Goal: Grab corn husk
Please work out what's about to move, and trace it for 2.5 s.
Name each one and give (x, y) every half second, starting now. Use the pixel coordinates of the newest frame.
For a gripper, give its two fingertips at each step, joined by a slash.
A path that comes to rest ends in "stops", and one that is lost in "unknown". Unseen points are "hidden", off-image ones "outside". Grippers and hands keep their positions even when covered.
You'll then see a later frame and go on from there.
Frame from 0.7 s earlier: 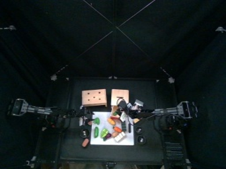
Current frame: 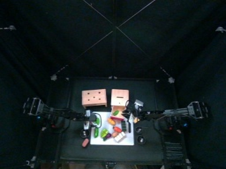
green toy corn husk: (96, 121) (97, 121) (98, 122) (99, 122) (100, 121) (101, 120)
left gripper: (98, 118)/(97, 126) (99, 118)/(98, 126) (99, 120)/(98, 125) (99, 120)/(98, 123) (99, 119)/(99, 122) (100, 119)/(100, 121)

